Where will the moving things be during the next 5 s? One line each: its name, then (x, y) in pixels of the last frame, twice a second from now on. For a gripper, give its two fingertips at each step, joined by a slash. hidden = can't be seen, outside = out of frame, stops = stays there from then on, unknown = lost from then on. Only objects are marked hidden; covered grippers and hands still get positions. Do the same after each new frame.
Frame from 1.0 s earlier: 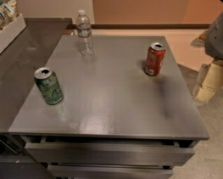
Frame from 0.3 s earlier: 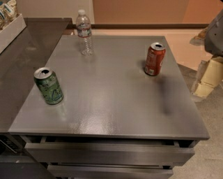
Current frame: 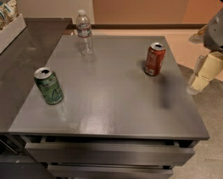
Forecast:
red soda can: (155, 59) (155, 59) (155, 59) (155, 59) (155, 59) (155, 59) (154, 59) (151, 56) (142, 49) (129, 43) (120, 41)
robot gripper: (191, 91)/(191, 40) (185, 82)/(189, 37) (177, 76)/(185, 37) (170, 73)/(179, 38) (163, 72)/(172, 41) (157, 69)/(166, 42) (153, 64)/(161, 45) (150, 59)/(157, 42) (140, 51)/(148, 35) (127, 44)/(133, 29) (118, 43)/(124, 27)

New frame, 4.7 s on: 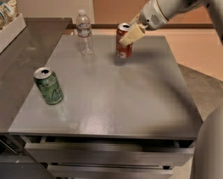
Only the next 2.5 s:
red soda can: (124, 41) (118, 42) (111, 43) (109, 45) (107, 45) (107, 45)
robot gripper: (122, 42)/(129, 27) (116, 43)/(122, 28) (109, 44)/(115, 29) (107, 46)/(112, 31) (106, 49)/(112, 29) (106, 52)/(113, 27)

